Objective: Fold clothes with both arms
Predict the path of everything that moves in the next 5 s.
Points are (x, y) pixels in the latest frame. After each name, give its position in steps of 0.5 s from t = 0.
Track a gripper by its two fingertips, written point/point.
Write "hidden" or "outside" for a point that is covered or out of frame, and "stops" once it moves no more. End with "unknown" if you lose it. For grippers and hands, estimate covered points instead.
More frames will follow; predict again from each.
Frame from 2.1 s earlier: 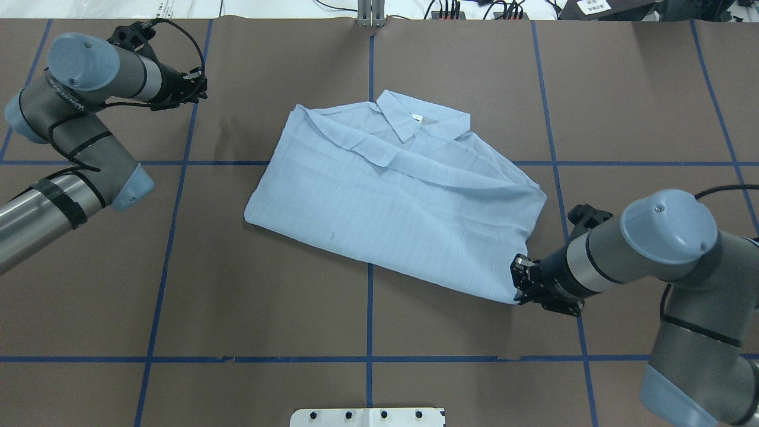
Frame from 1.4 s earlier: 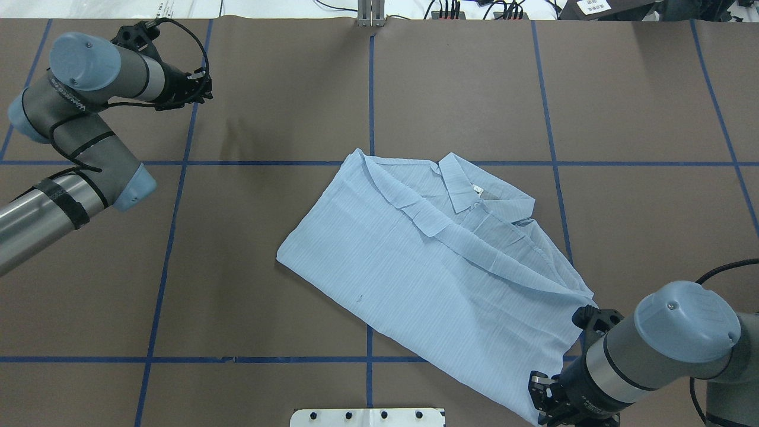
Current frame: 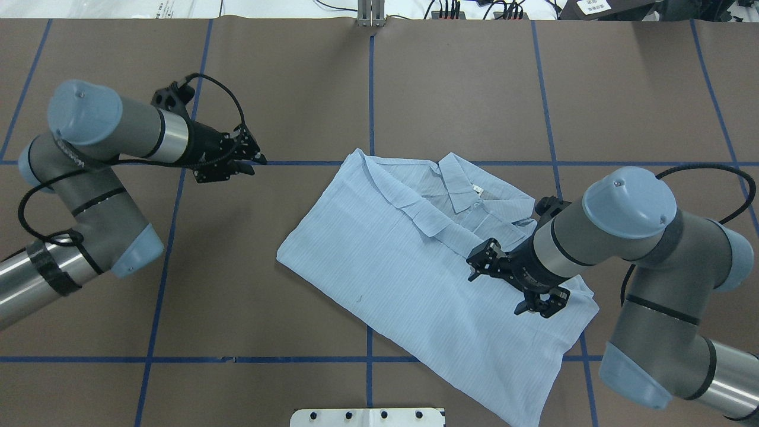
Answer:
light blue shirt: (448, 270) (448, 270) (448, 270) (448, 270) (448, 270) (448, 270) (448, 270) (445, 268) (419, 255) (395, 235) (381, 216)
robot's left gripper: (254, 169)/(265, 160) (285, 231)/(298, 215) (281, 248)/(295, 230) (276, 259)/(292, 238) (278, 278)/(296, 257) (285, 281)/(302, 262) (291, 272)/(304, 257) (292, 247)/(292, 247) (283, 189)/(283, 189) (286, 135)/(286, 135) (298, 104)/(298, 104)
robot's right gripper: (473, 278)/(515, 308) (482, 195)/(518, 228) (467, 171)/(500, 201) (465, 169)/(498, 199) (468, 167)/(500, 198) (469, 168)/(502, 198) (468, 173)/(501, 202) (467, 176)/(499, 204) (465, 178)/(497, 207) (466, 175)/(499, 203) (476, 168)/(509, 195)

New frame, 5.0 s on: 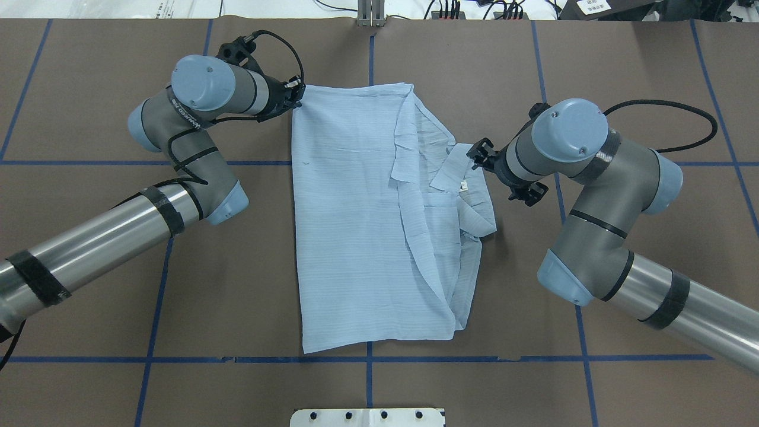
light blue shirt: (381, 216) (371, 199) stops
robot's left gripper: (298, 104)/(298, 104) (305, 88)/(305, 87) (293, 77)/(307, 66) (251, 108)/(281, 89) (235, 126)/(265, 109) stops
robot's right gripper: (476, 168)/(510, 195) (476, 167)/(509, 194) (459, 171)/(493, 197) (412, 205)/(451, 221) (372, 220)/(414, 224) (365, 225)/(409, 223) (383, 245)/(424, 234) (409, 255)/(449, 241) (466, 263)/(507, 244) (468, 262)/(513, 248) (430, 272)/(473, 285)

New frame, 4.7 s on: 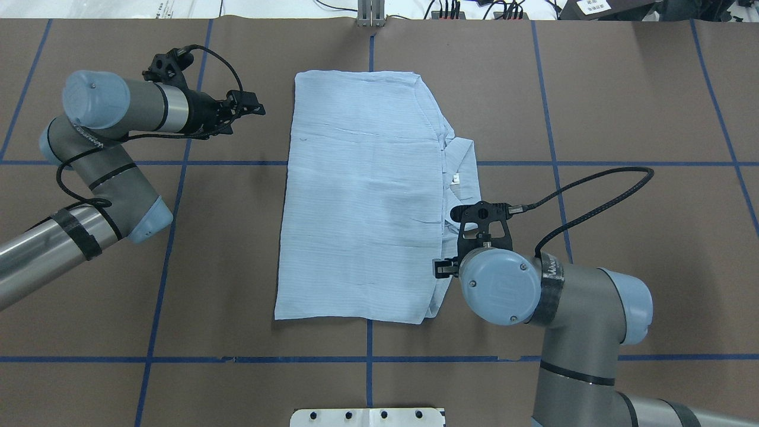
robot's left gripper: (233, 128)/(263, 111) (234, 126)/(264, 109) (230, 127)/(260, 110) (227, 129)/(257, 111) (226, 132)/(255, 114) (225, 133)/(254, 116) (225, 134)/(254, 117) (227, 133)/(257, 116) (239, 186)/(267, 164) (262, 280)/(287, 253) (261, 317)/(287, 287)
robot's right gripper: (452, 264)/(499, 261) (418, 275)/(454, 297) (415, 284)/(441, 314) (415, 292)/(438, 323) (417, 296)/(437, 326) (417, 300)/(437, 328) (419, 305)/(430, 322) (421, 312)/(421, 312) stops

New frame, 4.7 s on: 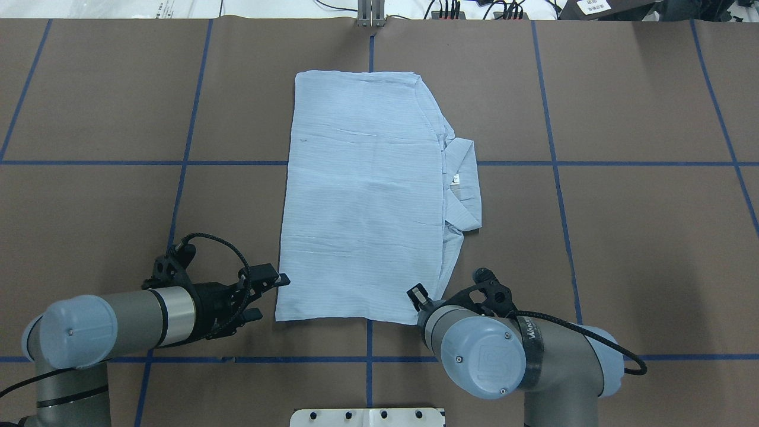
light blue shirt: (369, 197) (369, 197) (369, 197) (369, 197) (369, 197) (369, 197) (372, 209) (377, 226) (379, 225) (380, 205) (381, 193)
robot's left gripper: (262, 306)/(287, 276) (263, 319)/(289, 290) (269, 326)/(294, 300) (274, 319)/(292, 300) (277, 317)/(291, 302) (287, 309)/(288, 309) (297, 319)/(297, 319) (296, 339)/(296, 339) (297, 336)/(298, 335) (319, 272)/(320, 272) (318, 187)/(318, 187)
robot's right gripper: (424, 313)/(424, 313) (424, 313)/(424, 313) (424, 314)/(424, 314) (424, 314)/(424, 314) (424, 313)/(424, 314) (424, 313)/(424, 313) (432, 318)/(432, 318) (437, 334)/(438, 334) (440, 322)/(440, 323) (443, 264)/(443, 264) (440, 195)/(440, 195)

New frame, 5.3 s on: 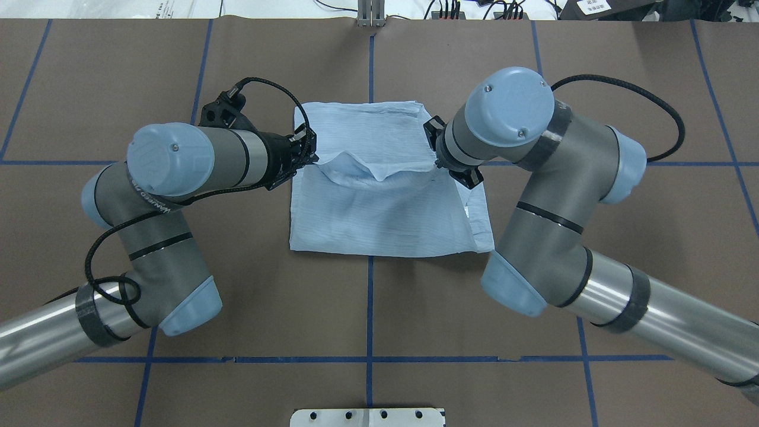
light blue shirt: (382, 185) (379, 177) (378, 172) (377, 169) (377, 167) (377, 166) (375, 164) (372, 162) stops
robot's left gripper: (313, 158)/(314, 158) (307, 130)/(307, 130) (303, 119)/(304, 119) (299, 116)/(299, 116) (301, 113)/(302, 113) (301, 114)/(301, 113) (298, 109)/(298, 108) (281, 109)/(283, 107) (239, 127)/(262, 105) (190, 129)/(220, 111) (87, 104)/(122, 101)
robot's right gripper: (440, 164)/(440, 164) (432, 129)/(432, 129) (430, 117)/(430, 117) (424, 111)/(424, 111) (425, 110)/(425, 110) (425, 110)/(425, 111) (417, 95)/(431, 112) (440, 83)/(467, 113) (468, 80)/(498, 109) (521, 80)/(555, 104) (611, 85)/(651, 97)

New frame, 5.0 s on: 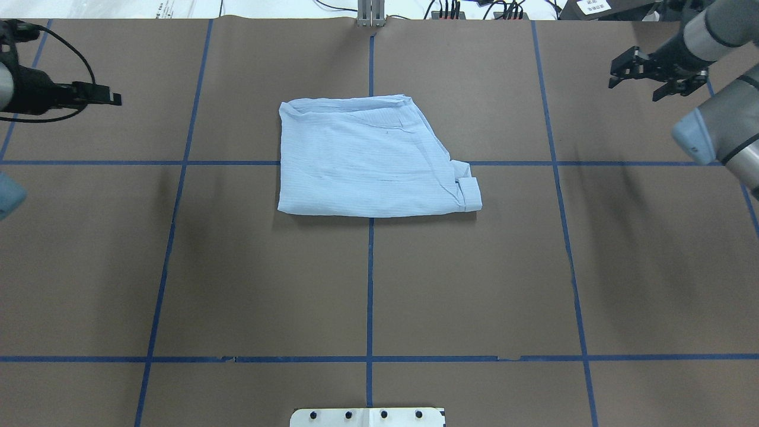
robot's left gripper: (83, 103)/(118, 100) outside outside outside outside outside outside outside outside outside outside
robot's right gripper: (614, 85)/(655, 97) (713, 105)/(756, 107) outside outside outside outside outside outside outside outside outside

